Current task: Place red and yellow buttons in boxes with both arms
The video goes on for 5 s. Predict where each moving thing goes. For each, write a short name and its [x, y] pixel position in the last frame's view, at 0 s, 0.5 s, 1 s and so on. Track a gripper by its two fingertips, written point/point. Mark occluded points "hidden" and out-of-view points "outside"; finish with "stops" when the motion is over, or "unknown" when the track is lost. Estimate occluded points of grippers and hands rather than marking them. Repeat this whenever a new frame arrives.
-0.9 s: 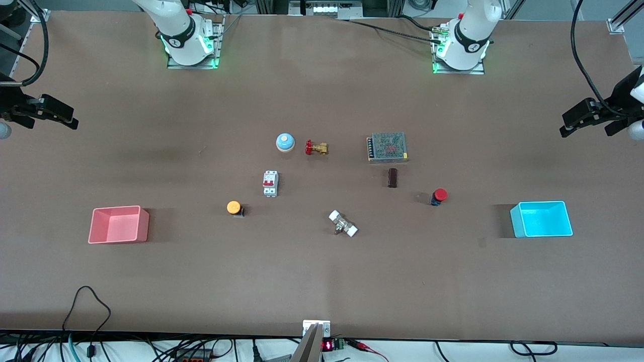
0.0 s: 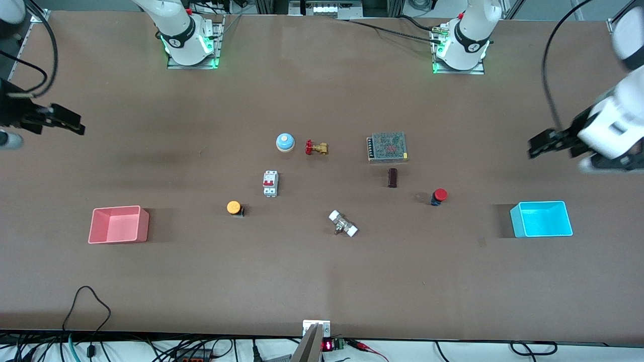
yellow button: [235, 209] [235, 209] [235, 209] [235, 209] [235, 209] [235, 209] [235, 209] [235, 209] [235, 209] [196, 219] [142, 222]
red button: [439, 197] [439, 197] [439, 197] [439, 197] [439, 197] [440, 201] [462, 210] [511, 217] [539, 214] [546, 215] [545, 219]
robot's left gripper: [530, 156]/[567, 155] [478, 185]/[510, 183] [450, 196]/[478, 193] [429, 194]/[455, 191] [430, 194]/[449, 192] [434, 196]/[445, 195] [455, 206]/[467, 204] [506, 213]/[519, 212] [539, 210]/[552, 210] [544, 209]/[556, 210] [537, 216]/[549, 217]
robot's right gripper: [44, 132]/[83, 133] [119, 175]/[152, 172] [182, 192]/[212, 189] [218, 199]/[247, 196] [220, 205]/[248, 203] [219, 206]/[247, 205] [220, 208]/[248, 207] [223, 209]/[246, 208] [227, 210]/[239, 210] [195, 221]/[207, 222] [125, 221]/[139, 223]

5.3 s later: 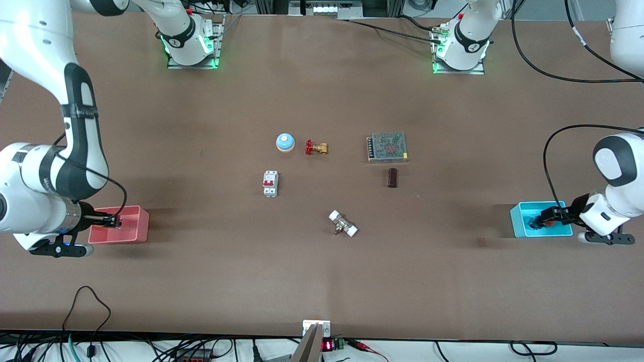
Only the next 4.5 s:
yellow button: [113, 221] [116, 223] [120, 225] [125, 226] [126, 227] [122, 227] stops
robot's left gripper: [540, 221]/[560, 223] [523, 230]/[552, 231] [509, 210]/[541, 209] [526, 175]/[561, 174] [535, 152]/[573, 153] [540, 137]/[580, 139] [546, 133]/[586, 134] stops
robot's right gripper: [105, 219]/[118, 220] [109, 219]/[121, 220] [114, 219]/[126, 221] [118, 224]/[131, 225] [113, 226]/[135, 228] [90, 222]/[120, 224] [51, 197]/[86, 200] [18, 141]/[57, 144] [22, 126]/[61, 129] [26, 124]/[64, 126]

